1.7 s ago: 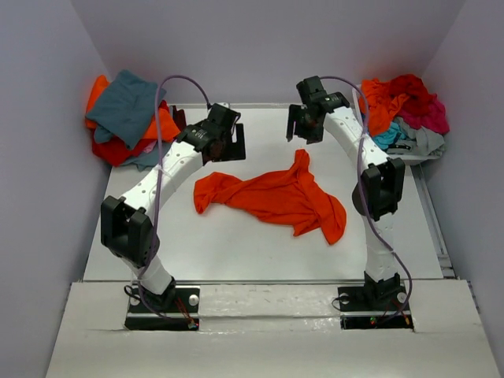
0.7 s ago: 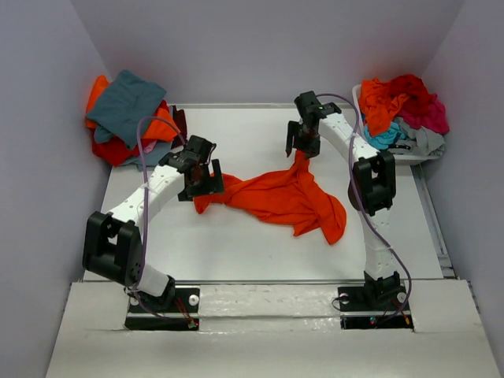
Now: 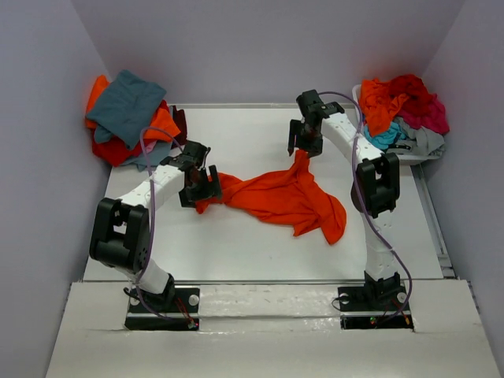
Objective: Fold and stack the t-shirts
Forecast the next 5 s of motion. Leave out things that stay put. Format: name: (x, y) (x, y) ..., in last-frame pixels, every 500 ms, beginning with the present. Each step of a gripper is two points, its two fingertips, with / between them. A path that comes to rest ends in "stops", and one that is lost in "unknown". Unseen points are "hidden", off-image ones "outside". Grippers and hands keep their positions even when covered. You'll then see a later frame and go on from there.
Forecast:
orange t-shirt: (279, 197) (279, 197) (279, 197) (279, 197) (279, 197) (279, 197) (279, 196) (279, 190) (276, 178) (271, 169) (266, 166)
robot's left gripper: (197, 205)/(219, 199) (201, 204)/(214, 200) (204, 203)/(209, 201) (206, 203)/(207, 203) (205, 205)/(205, 205) (205, 205)/(205, 205) (205, 204)/(205, 204) (199, 178)/(199, 178) (189, 163)/(189, 163) (185, 142)/(185, 142) (167, 130)/(167, 130)
robot's right gripper: (291, 155)/(307, 157) (291, 155)/(307, 157) (291, 155)/(307, 157) (295, 147)/(311, 150) (304, 152)/(319, 155) (303, 156)/(314, 159) (307, 159)/(307, 159) (313, 144)/(313, 144) (329, 126)/(329, 126) (342, 123)/(342, 123) (369, 116)/(369, 116)

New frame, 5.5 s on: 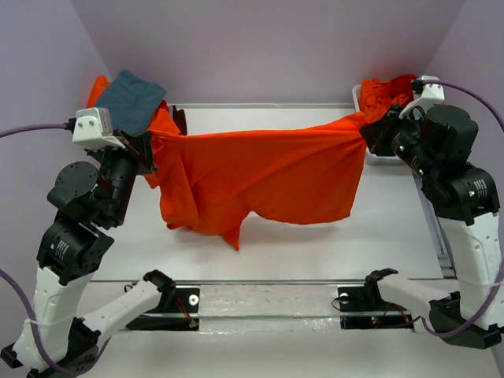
orange t-shirt: (254, 175) (261, 185) (268, 196) (266, 196) (266, 190) stops
robot's left gripper: (150, 128)/(150, 128) (193, 126)/(193, 126) (218, 145)/(218, 145) (210, 148)/(210, 148) (216, 135)/(216, 135) (209, 132)/(209, 132) (203, 136)/(203, 136) (204, 136)/(204, 136) (196, 136)/(211, 133) (197, 148)/(213, 146) (211, 154)/(227, 153)
robot's right gripper: (366, 124)/(366, 124) (354, 136)/(354, 136) (336, 148)/(336, 148) (319, 138)/(319, 138) (325, 131)/(325, 131) (328, 138)/(328, 138) (326, 136)/(326, 136) (329, 136)/(329, 136) (331, 135)/(332, 135) (324, 132)/(339, 140) (320, 149)/(332, 155)

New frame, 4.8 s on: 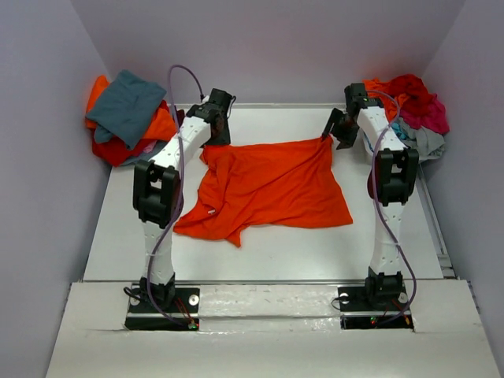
robot's left gripper: (204, 147)/(221, 145) (213, 158)/(229, 157) (216, 165)/(231, 164) (208, 161)/(224, 160) (208, 162)/(223, 160) (201, 160)/(216, 158) (200, 155)/(216, 153) (199, 155)/(214, 153) (197, 155)/(212, 153) (194, 155)/(212, 153) (191, 155)/(208, 153)
robot's right gripper: (322, 141)/(336, 148) (312, 155)/(322, 159) (314, 174)/(320, 176) (310, 181)/(315, 184) (307, 185)/(313, 187) (307, 195)/(313, 196) (310, 202)/(316, 204) (312, 208)/(317, 210) (314, 215)/(320, 217) (320, 211)/(326, 214) (327, 208)/(334, 211)

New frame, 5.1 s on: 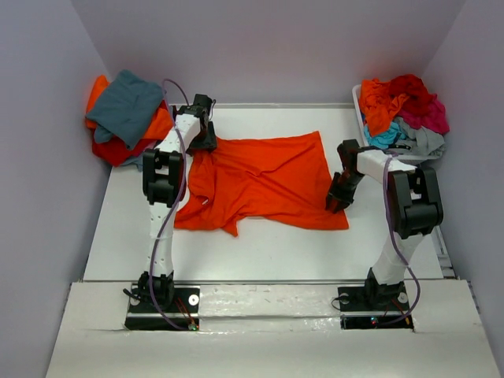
robot's left gripper: (191, 155)/(208, 153) (191, 155)/(208, 153) (189, 156)/(207, 153) (192, 141)/(210, 138) (210, 143)/(229, 142) (208, 148)/(228, 148) (200, 159)/(219, 159) (200, 160)/(219, 159) (201, 160)/(220, 159) (199, 162)/(218, 160) (197, 162)/(215, 161)
robot's right gripper: (328, 209)/(335, 212) (334, 211)/(340, 215) (335, 211)/(342, 214) (335, 183)/(343, 187) (319, 161)/(327, 164) (305, 158)/(312, 161) (299, 163)/(306, 166) (305, 165)/(312, 168) (316, 166)/(323, 169) (325, 164)/(332, 167) (327, 164)/(334, 167)

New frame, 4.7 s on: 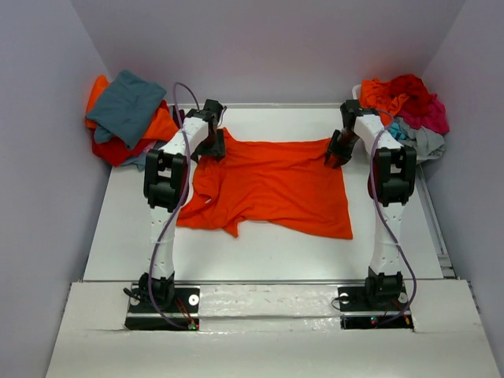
robot's left gripper: (198, 163)/(217, 161) (195, 163)/(214, 161) (194, 161)/(213, 159) (194, 139)/(213, 136) (196, 145)/(215, 142) (190, 147)/(207, 143) (188, 146)/(203, 141) (196, 143)/(198, 143) (198, 143)/(198, 143) (199, 142)/(199, 142) (198, 136)/(198, 136)
robot's right gripper: (326, 164)/(334, 167) (328, 164)/(335, 168) (328, 163)/(336, 166) (333, 138)/(340, 143) (322, 151)/(329, 155) (317, 160)/(325, 163) (317, 160)/(324, 164) (317, 160)/(324, 164) (317, 161)/(324, 164) (321, 174)/(321, 174) (322, 178)/(322, 178)

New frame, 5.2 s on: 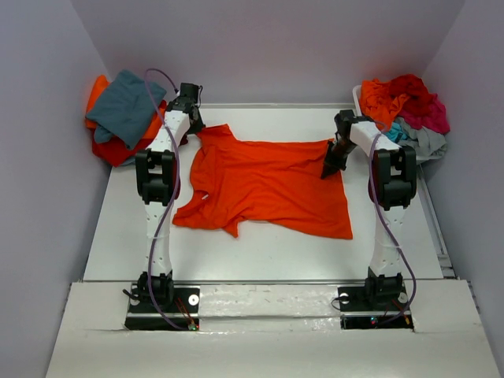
orange t-shirt: (264, 183) (261, 181) (261, 182) (261, 182) (261, 182) (261, 182) (261, 182) (261, 182) (260, 181) (256, 177) (256, 175)
robot's left gripper: (195, 132)/(195, 132) (191, 118)/(191, 118) (184, 118)/(197, 115) (186, 132)/(202, 128) (195, 135)/(212, 131) (195, 139)/(212, 136) (199, 147)/(216, 145) (194, 152)/(211, 149) (189, 150)/(207, 146) (189, 145)/(207, 141) (188, 138)/(206, 134)
robot's right gripper: (321, 178)/(321, 178) (322, 178)/(322, 178) (322, 178)/(322, 178) (322, 176)/(322, 176) (319, 147)/(324, 150) (315, 147)/(325, 152) (316, 145)/(326, 150) (316, 147)/(326, 152) (315, 151)/(325, 157) (314, 147)/(325, 153) (314, 142)/(327, 151)

